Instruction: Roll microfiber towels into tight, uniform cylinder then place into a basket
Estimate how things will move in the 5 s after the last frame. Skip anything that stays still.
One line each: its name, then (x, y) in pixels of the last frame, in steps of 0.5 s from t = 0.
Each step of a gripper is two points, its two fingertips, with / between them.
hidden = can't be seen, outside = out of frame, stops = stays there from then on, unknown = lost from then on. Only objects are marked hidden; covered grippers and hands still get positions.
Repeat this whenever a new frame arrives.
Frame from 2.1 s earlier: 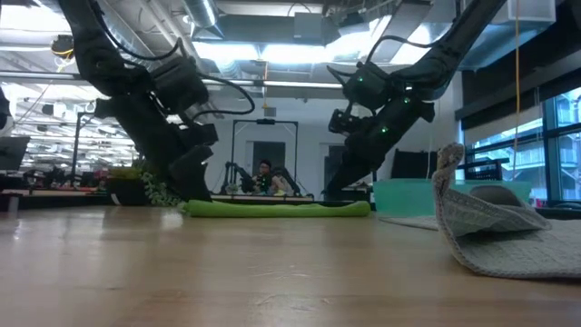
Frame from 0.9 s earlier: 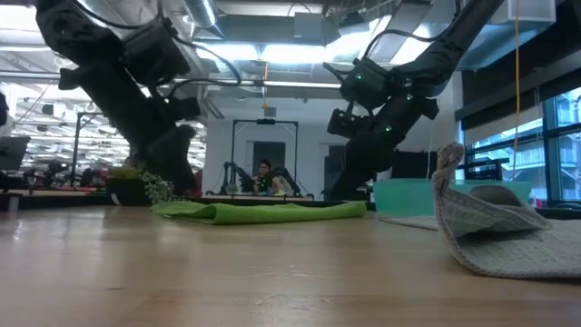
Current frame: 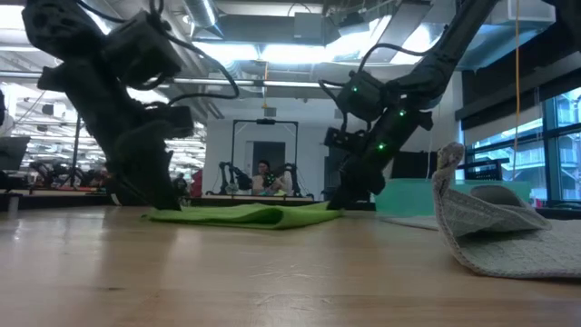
green microfiber towel: (247, 215) (241, 215) (233, 216) (227, 216) (223, 216) (223, 216) (223, 216) (223, 216) (221, 216) (231, 204) (231, 194)
robot's left gripper: (168, 221)/(171, 220) (179, 188)/(182, 188) (169, 211)/(171, 213) (155, 222)/(157, 223) (170, 182)/(171, 181) (174, 174)/(174, 173) (170, 172)/(169, 171) stops
robot's right gripper: (328, 210)/(329, 207) (318, 194)/(318, 192) (310, 218)/(309, 216) (308, 217)/(307, 213) (315, 186)/(305, 182) (315, 203)/(300, 196) (315, 219)/(301, 212) (315, 224)/(296, 212) (304, 229)/(299, 225) (274, 179)/(273, 179) (275, 167)/(275, 167)

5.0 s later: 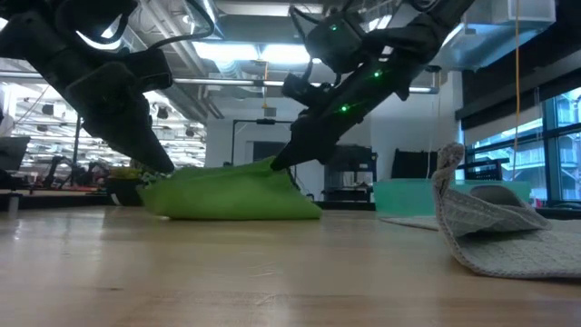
green microfiber towel: (231, 194) (261, 201) (266, 203) (266, 205) (264, 206) (256, 208) (239, 211) stops
robot's left gripper: (172, 170)/(171, 169) (172, 171)/(171, 168) (172, 171)/(171, 169) (171, 171)/(171, 169) (176, 171)/(176, 170) (177, 172)/(177, 170) (170, 172)/(168, 171) (186, 189)/(185, 190) (170, 217)/(169, 220) (174, 180)/(171, 181) (171, 177)/(167, 177)
robot's right gripper: (275, 167)/(275, 167) (302, 177)/(302, 177) (304, 186)/(305, 186) (303, 186)/(310, 183) (299, 191)/(305, 189) (300, 216)/(305, 214) (282, 195)/(287, 195) (274, 198)/(277, 195) (289, 217)/(291, 213) stops

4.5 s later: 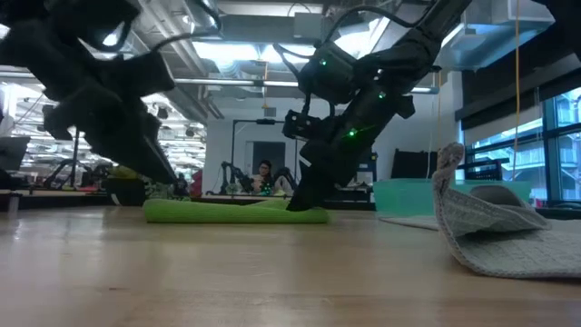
robot's left gripper: (174, 180)/(171, 181) (171, 177)/(167, 177) (165, 185)/(159, 185) (158, 218)/(150, 224) (155, 222)/(155, 222) (171, 187)/(171, 187) (179, 187)/(179, 187) (174, 218)/(174, 218) stops
robot's right gripper: (288, 217)/(292, 214) (286, 216)/(290, 214) (285, 215)/(289, 213) (285, 215)/(289, 213) (286, 216)/(289, 213) (283, 223)/(287, 220) (284, 224)/(288, 221) (286, 218)/(289, 215) (289, 184)/(290, 183) (300, 193)/(301, 189) (303, 207)/(304, 205)

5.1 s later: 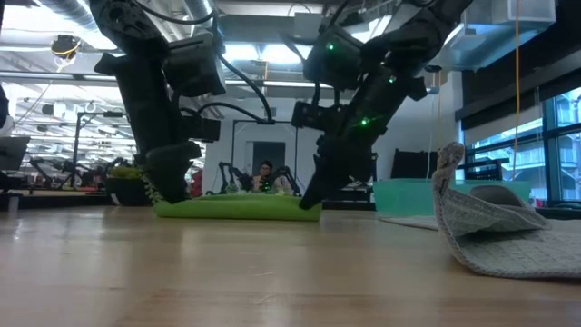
robot's left gripper: (173, 219)/(173, 219) (172, 220)/(172, 220) (174, 220)/(174, 220) (164, 206)/(164, 206) (167, 205)/(168, 208) (167, 197)/(169, 200) (176, 164)/(174, 167) (175, 189)/(170, 194) (166, 217)/(162, 223) (174, 195)/(174, 195) (195, 179)/(195, 179)
robot's right gripper: (303, 206)/(304, 206) (283, 181)/(283, 181) (287, 205)/(287, 205) (290, 209)/(290, 209) stops

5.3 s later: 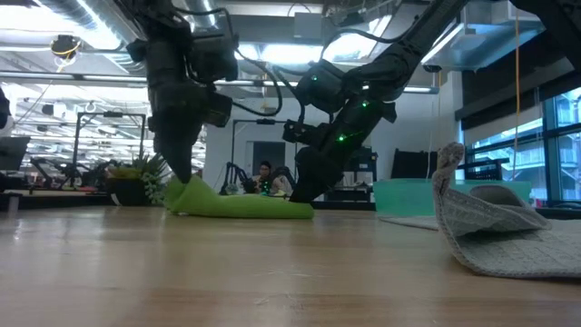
robot's left gripper: (186, 180)/(186, 180) (186, 191)/(186, 191) (167, 193)/(167, 193) (156, 209)/(156, 209) (159, 211)/(159, 211) (162, 211)/(162, 211) (162, 211)/(162, 211) (162, 210)/(162, 210) (164, 210)/(164, 210) (164, 210)/(164, 210) (171, 189)/(171, 189)
robot's right gripper: (288, 211)/(292, 208) (288, 210)/(292, 208) (288, 210)/(292, 208) (287, 211)/(291, 209) (297, 201)/(298, 198) (295, 188)/(293, 182) (291, 172)/(288, 165) (295, 216)/(288, 203) (293, 220)/(290, 212) (296, 218)/(296, 218) (296, 220)/(296, 219)

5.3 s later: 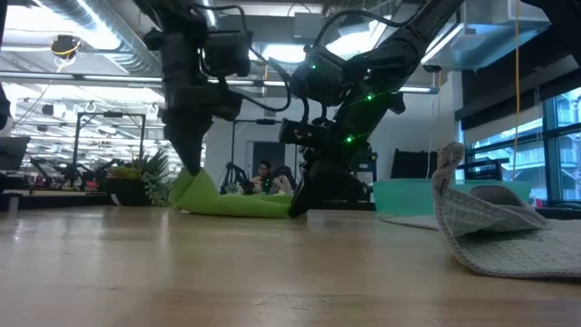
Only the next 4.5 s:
green microfiber towel: (232, 200) (232, 198) (235, 202) (239, 205) (248, 198) (251, 197) (252, 197) (252, 199) stops
robot's left gripper: (195, 172)/(195, 172) (196, 173)/(196, 173) (199, 200)/(199, 200) (195, 212)/(195, 212) (206, 214)/(206, 214) stops
robot's right gripper: (296, 220)/(296, 220) (296, 220)/(296, 220) (295, 220)/(295, 220) (299, 219)/(299, 219) (296, 186)/(295, 186) (296, 185)/(296, 185) (298, 179)/(298, 179) (303, 201)/(303, 202) (305, 209)/(305, 210) (306, 210)/(306, 210)

